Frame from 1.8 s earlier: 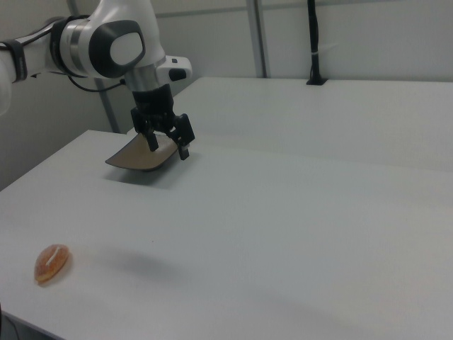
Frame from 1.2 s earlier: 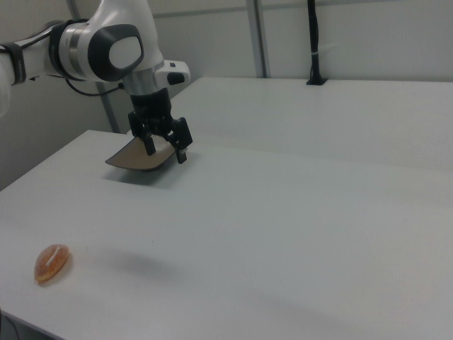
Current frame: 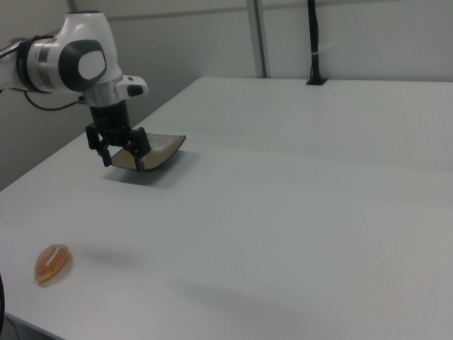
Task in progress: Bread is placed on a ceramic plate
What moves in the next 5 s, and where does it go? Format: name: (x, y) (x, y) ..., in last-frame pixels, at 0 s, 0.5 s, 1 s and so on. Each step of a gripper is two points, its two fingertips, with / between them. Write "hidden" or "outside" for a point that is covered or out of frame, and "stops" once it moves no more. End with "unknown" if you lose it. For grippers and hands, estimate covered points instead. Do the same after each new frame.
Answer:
oval bread roll: (52, 263) (52, 263) (52, 263) (52, 263) (52, 263) (52, 263) (52, 263) (50, 264) (51, 254) (58, 228) (74, 194)
gripper: (142, 170)/(112, 166) (123, 180)/(93, 176) (119, 188)/(88, 184) (99, 209)/(70, 204) (63, 230)/(33, 228) (59, 246)/(30, 244) (61, 250)/(31, 248) (59, 258)/(38, 256) (52, 259)/(45, 258) (60, 230)/(52, 229) (77, 189)/(69, 188)

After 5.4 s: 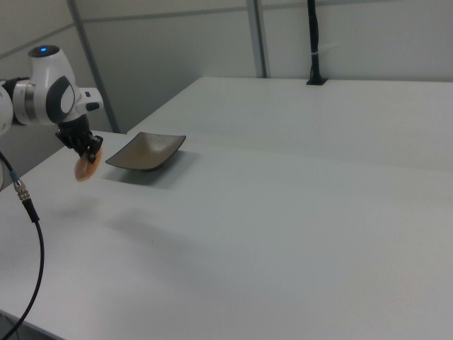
oval bread roll: (88, 164) (105, 156) (121, 148) (134, 145) (142, 149) (146, 150) stops
gripper: (93, 161)/(85, 159) (116, 154)/(110, 151) (129, 139)/(123, 134) (136, 152)/(129, 142) (139, 157)/(125, 138) (139, 146)/(124, 129) (135, 155)/(114, 147) (132, 168)/(106, 167) (144, 149)/(117, 148) (164, 149)/(138, 142) (172, 151)/(146, 144)

